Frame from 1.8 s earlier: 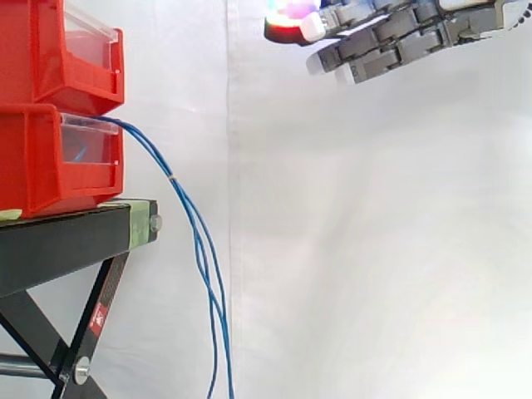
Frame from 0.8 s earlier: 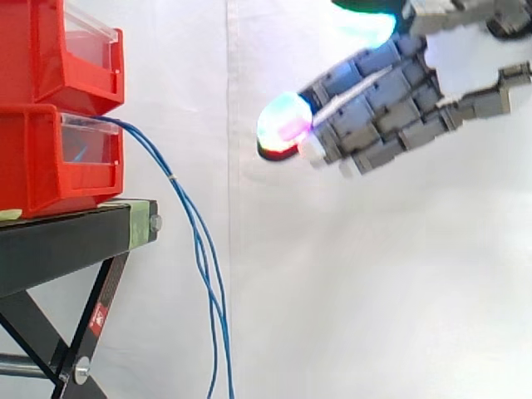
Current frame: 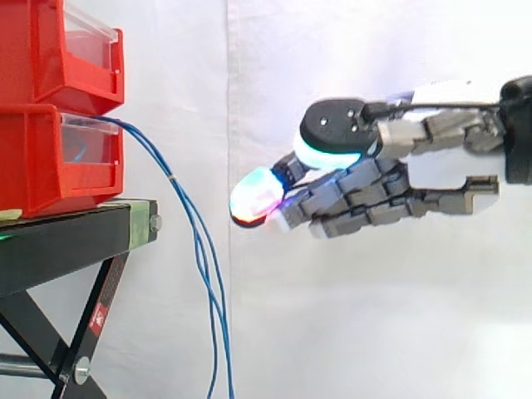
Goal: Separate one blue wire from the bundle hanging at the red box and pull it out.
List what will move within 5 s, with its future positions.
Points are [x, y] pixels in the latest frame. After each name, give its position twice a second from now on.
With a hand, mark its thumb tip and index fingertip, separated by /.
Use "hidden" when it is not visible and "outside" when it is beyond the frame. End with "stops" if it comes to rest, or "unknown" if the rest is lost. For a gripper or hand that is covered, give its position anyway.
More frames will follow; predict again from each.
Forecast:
blue wire: [207, 234] [207, 234] [207, 234] [207, 234] [207, 234] [207, 234] [207, 234] [207, 234] [212, 232] [223, 226] [228, 223]
blue wire: [200, 239] [200, 239] [200, 239] [200, 239] [200, 239] [200, 239] [200, 239] [200, 239] [206, 236] [217, 231] [222, 227]
blue wire: [196, 241] [196, 241] [196, 241] [196, 241] [196, 241] [196, 241] [196, 241] [196, 241] [201, 239] [209, 236] [213, 233]
five-fingered robot hand: [302, 146]/[239, 202] [261, 176]/[201, 222] [227, 168]/[171, 214] [202, 160]/[153, 205] [186, 163]/[142, 201] [173, 151]/[134, 187] [171, 158]/[133, 187] [169, 161]/[135, 190] [168, 162]/[142, 196] [168, 162]/[150, 196] [169, 157]/[152, 192]

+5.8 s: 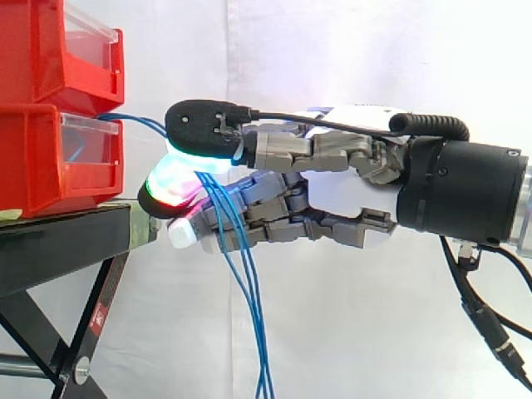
blue wire: [237, 218] [240, 217] [233, 221] [223, 226] [219, 226] [219, 225] [222, 225] [225, 221] [229, 217] [256, 212] [283, 207]
blue wire: [231, 222] [235, 221] [226, 226] [214, 232] [210, 232] [211, 231] [213, 230] [218, 229] [224, 227] [256, 224] [288, 222]
blue wire: [220, 229] [224, 228] [218, 232] [211, 237] [207, 237] [206, 236] [207, 235] [214, 233] [222, 230] [256, 223] [290, 216]
five-fingered robot hand: [171, 150]/[155, 186] [170, 152]/[158, 186] [170, 153]/[156, 191] [171, 154]/[154, 197] [165, 155]/[150, 195] [163, 153]/[147, 190] [160, 150]/[145, 184] [162, 139]/[142, 175] [165, 128]/[139, 167] [178, 122]/[155, 162] [191, 116]/[172, 158]

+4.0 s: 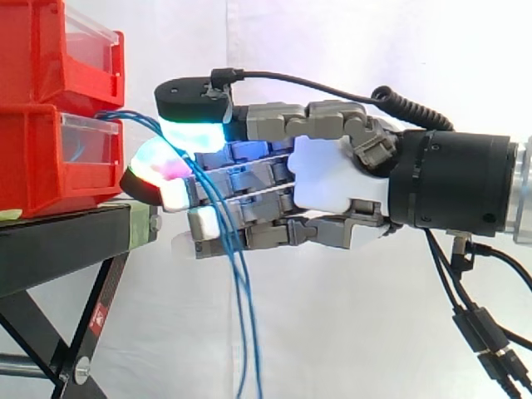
blue wire: [229, 217] [256, 212] [283, 207] [310, 202] [343, 175] [347, 170] stops
blue wire: [224, 227] [256, 224] [288, 222] [321, 219] [355, 183] stops
blue wire: [222, 230] [256, 223] [290, 216] [323, 209] [360, 163] [365, 157] [376, 160] stops
five-fingered robot hand: [165, 128]/[139, 167] [178, 122]/[155, 162] [191, 116]/[172, 158] [204, 110]/[189, 153] [227, 65]/[215, 105] [230, 67]/[220, 102] [231, 81]/[222, 107] [233, 78]/[222, 107] [232, 62]/[222, 107] [230, 60]/[222, 107] [230, 67]/[222, 105]

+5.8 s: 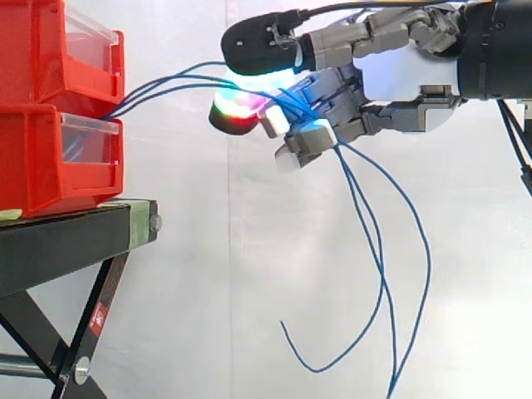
blue wire: [354, 181] [341, 184] [338, 183] [345, 181] [346, 181] [346, 181] [347, 181] [337, 181] [328, 180] stops
blue wire: [367, 159] [358, 166] [360, 165] [373, 160] [373, 161] [372, 161] [372, 162] [359, 167] [347, 172] [311, 190] [238, 225]
five-fingered robot hand: [231, 74]/[220, 102] [232, 83]/[215, 99] [233, 79]/[212, 96] [229, 44]/[211, 96] [229, 55]/[213, 97] [228, 62]/[214, 97] [228, 69]/[214, 97] [228, 65]/[213, 94] [228, 62]/[211, 91] stops

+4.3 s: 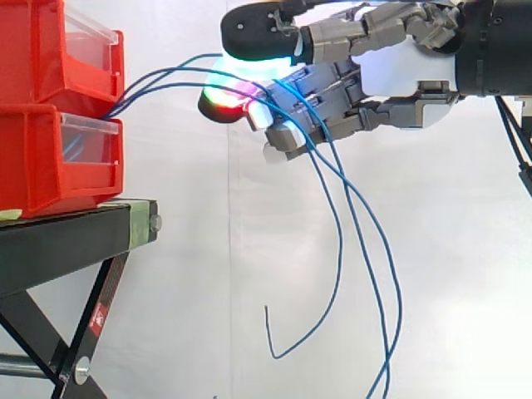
blue wire: [322, 180] [326, 181] [329, 182] [329, 182] [330, 182] [338, 185] [346, 187] [350, 186] [349, 186] [342, 189] [299, 203]
blue wire: [340, 175] [267, 211] [208, 240] [206, 240] [206, 240] [205, 241] stops

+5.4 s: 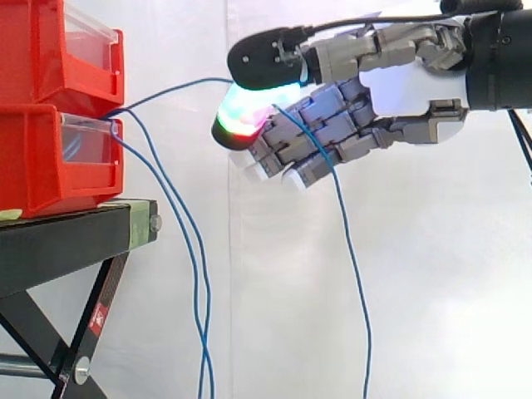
blue wire: [332, 166] [341, 175] [350, 183] [378, 166] [377, 142] [371, 138] stops
blue wire: [196, 231] [207, 227] [217, 223] [245, 206] stops
blue wire: [189, 244] [197, 245] [205, 246] stops
five-fingered robot hand: [237, 88]/[225, 118] [271, 123]/[261, 152] [304, 159]/[297, 187] [359, 160]/[350, 190] [353, 130]/[340, 160] [348, 127]/[336, 156] stops

